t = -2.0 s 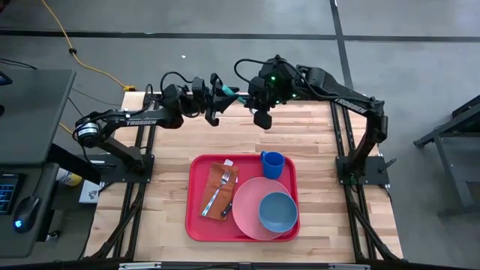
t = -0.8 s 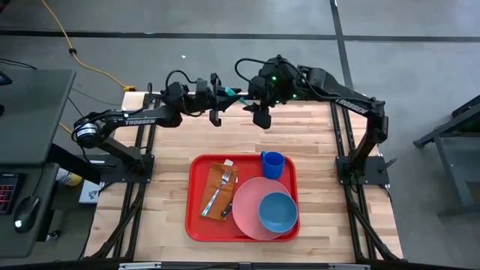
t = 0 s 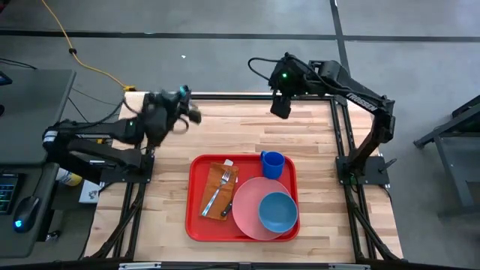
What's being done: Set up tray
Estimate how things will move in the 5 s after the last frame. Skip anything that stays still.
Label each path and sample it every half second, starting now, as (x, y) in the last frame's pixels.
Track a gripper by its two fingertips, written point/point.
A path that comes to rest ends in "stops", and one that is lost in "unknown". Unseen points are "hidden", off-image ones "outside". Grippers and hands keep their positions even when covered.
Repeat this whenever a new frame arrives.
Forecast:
spoon with teal handle: (182, 102) (187, 129) (196, 143) (203, 154) (207, 160) (209, 167) stops
red tray: (242, 198) (242, 198) (242, 198) (242, 198) (242, 198) (247, 205) (250, 209) stops
pink plate: (263, 208) (263, 208) (263, 208) (263, 208) (263, 208) (267, 213) (271, 216) stops
light blue bowl: (277, 212) (277, 212) (277, 212) (277, 212) (277, 212) (283, 217) (287, 220) stops
brown napkin: (219, 191) (219, 191) (219, 191) (219, 191) (219, 191) (222, 199) (223, 204) stops
silver fork: (216, 193) (216, 193) (216, 193) (216, 193) (216, 193) (220, 200) (222, 205) stops
black-handled knife: (235, 196) (235, 196) (235, 196) (235, 196) (235, 196) (239, 203) (241, 207) stops
robot's left gripper: (187, 86)/(191, 88) (191, 115)/(196, 117) (200, 130)/(204, 132) (208, 145)/(212, 147) (210, 151)/(214, 153) (215, 167)/(220, 171) (215, 170)/(217, 172) (214, 172)/(216, 174) (213, 171)/(218, 176) (214, 170)/(217, 173) (215, 169)/(217, 171)

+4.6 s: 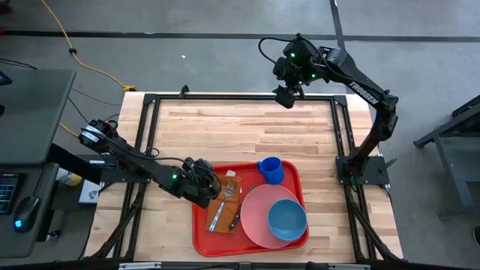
spoon with teal handle: (209, 171) (210, 169) (211, 165) (213, 170) (214, 181) (216, 184) (219, 181) (221, 188) stops
robot's left gripper: (215, 170)/(217, 173) (215, 168)/(217, 170) (215, 154)/(217, 155) (213, 163)/(215, 164) (219, 180)/(221, 181) (217, 181)/(220, 183) (214, 181)/(223, 187) (214, 174)/(224, 181) (216, 168)/(220, 179) (213, 165)/(214, 174) (215, 155)/(215, 162)
robot's right gripper: (273, 92)/(277, 81) (273, 92)/(277, 80) (273, 92)/(277, 80) (273, 93)/(276, 81) (273, 96)/(275, 84) (274, 98)/(276, 86) (274, 97)/(276, 85) (273, 99)/(275, 87) (271, 118)/(270, 106) (272, 141)/(272, 130) (262, 143)/(263, 142)

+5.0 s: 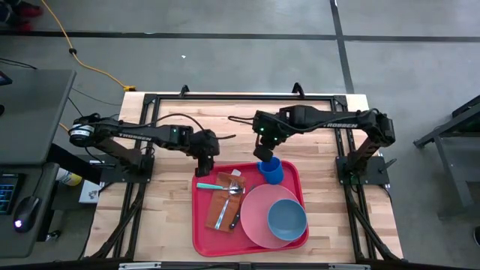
robot's left gripper: (215, 155)/(215, 162) (218, 153)/(217, 161) (219, 154)/(217, 162) (223, 147)/(222, 155) (207, 139)/(207, 145) (206, 132)/(206, 139) stops
robot's right gripper: (262, 143)/(263, 142) (273, 149)/(273, 149) (281, 159)/(281, 159) (273, 154)/(273, 154) (273, 153)/(274, 151) (275, 156)/(281, 149) (273, 158)/(279, 150) (273, 162)/(279, 154) (275, 166)/(281, 158) (275, 169)/(281, 162) (278, 165)/(279, 164)

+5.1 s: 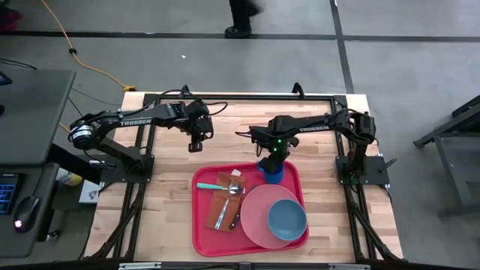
blue mug: (271, 170) (277, 168) (278, 169) (281, 173) stops
robot's left gripper: (207, 132)/(206, 139) (207, 132)/(207, 139) (207, 132)/(207, 138) (207, 132)/(207, 138) (207, 132)/(207, 138) (207, 132)/(207, 138) (207, 132)/(207, 139) (212, 145)/(210, 151) (204, 167)/(201, 172) (214, 181)/(213, 188) (208, 188)/(211, 195)
robot's right gripper: (279, 164)/(279, 164) (283, 162)/(283, 162) (286, 164)/(286, 164) (288, 172)/(288, 172) (289, 165)/(289, 164) (292, 166)/(296, 163) (284, 163)/(290, 158) (264, 147)/(269, 142) (272, 138)/(273, 138) (287, 132)/(287, 132) (312, 119)/(312, 119)

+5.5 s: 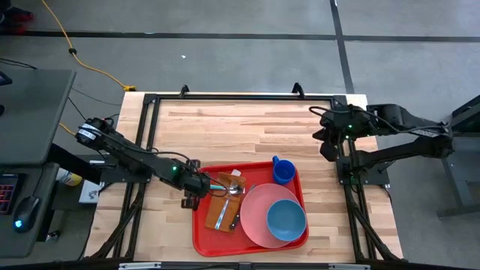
spoon with teal handle: (219, 187) (219, 187) (219, 187) (219, 188) (216, 186) (212, 179) (212, 177) (211, 186) (214, 195) (214, 196) (218, 198)
robot's left gripper: (200, 184)/(200, 191) (204, 180)/(202, 187) (204, 183)/(202, 190) (206, 185)/(203, 192) (204, 186)/(203, 189) (203, 184)/(204, 187) (202, 193)/(205, 195) (201, 204)/(204, 206) (203, 213)/(206, 214) (204, 212)/(206, 214) (206, 215)/(209, 217)

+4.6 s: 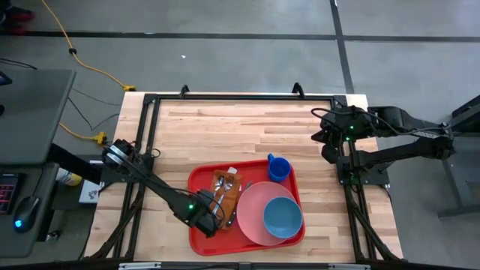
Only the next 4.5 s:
robot's left gripper: (204, 213)/(206, 214) (208, 216)/(210, 217) (209, 212)/(211, 213) (207, 208)/(212, 211) (206, 209)/(211, 211) (205, 207)/(210, 211) (223, 214)/(227, 219) (227, 212)/(231, 218) (229, 215)/(233, 223) (228, 210)/(235, 224)

